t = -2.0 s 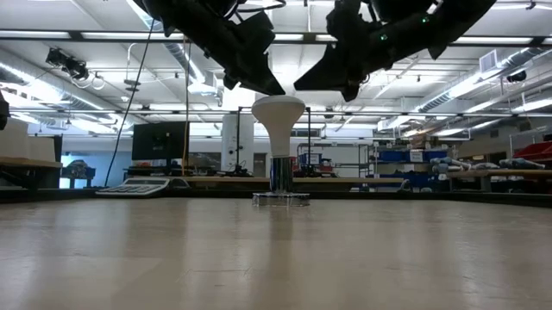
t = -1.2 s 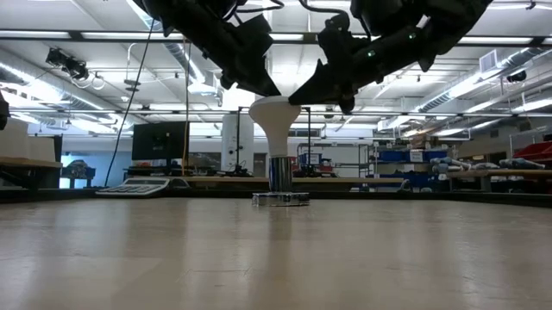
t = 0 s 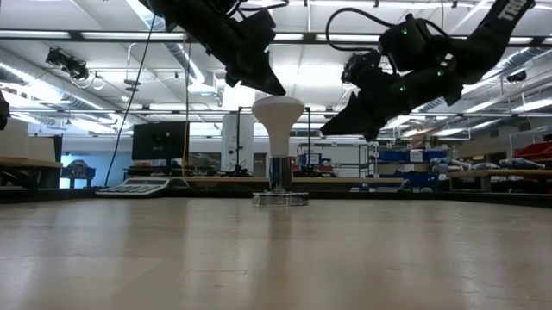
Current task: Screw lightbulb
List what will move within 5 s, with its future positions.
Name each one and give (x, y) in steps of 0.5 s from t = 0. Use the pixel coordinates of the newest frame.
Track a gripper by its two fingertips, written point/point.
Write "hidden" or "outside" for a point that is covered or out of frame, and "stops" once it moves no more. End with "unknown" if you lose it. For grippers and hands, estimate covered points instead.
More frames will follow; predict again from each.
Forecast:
white lightbulb: (279, 126) (284, 126) (282, 123) (279, 113) (287, 102) (302, 119) (319, 156) (319, 169) (315, 176) (311, 181) (311, 181)
robot's left gripper: (284, 91)/(285, 90) (285, 89)/(285, 89) (283, 90)/(284, 90) (288, 82)/(289, 82) (288, 68)/(288, 67) (291, 62)/(292, 61) stops
robot's right gripper: (323, 131)/(324, 132) (291, 137)/(299, 146) (269, 128)/(278, 140) (272, 122)/(278, 130) (281, 109)/(286, 116) (309, 109)/(315, 116) (323, 161)/(335, 170) (322, 180)/(336, 188) (319, 178)/(337, 189) (319, 162)/(334, 173) (331, 127)/(335, 133)

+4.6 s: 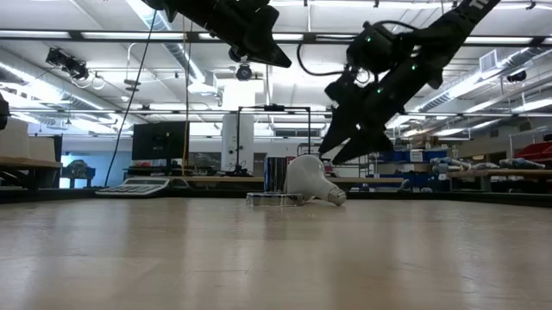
robot's left gripper: (290, 60)/(290, 60) (290, 60)/(291, 60) (290, 60)/(291, 60) (290, 60)/(291, 60) (289, 61)/(290, 61) (289, 62)/(290, 61) (289, 62)/(290, 61) (290, 60)/(291, 60) (294, 50)/(295, 50) (262, 42)/(263, 41) (234, 43)/(234, 42)
robot's right gripper: (320, 154)/(334, 164) (335, 124)/(336, 128) (356, 132)/(356, 132) (394, 118)/(394, 118) (421, 119)/(421, 119) (435, 101)/(435, 101) (427, 91)/(427, 91) (426, 87)/(426, 87) (421, 102)/(421, 103) stops

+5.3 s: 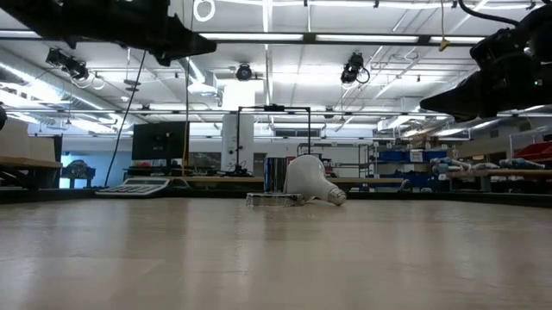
robot's left gripper: (217, 44)/(217, 44) (188, 58)/(188, 57) (168, 75)/(168, 75) (145, 68)/(144, 67) (143, 69)/(143, 69) (152, 81)/(152, 81) (150, 92)/(150, 91) (151, 76)/(151, 75) stops

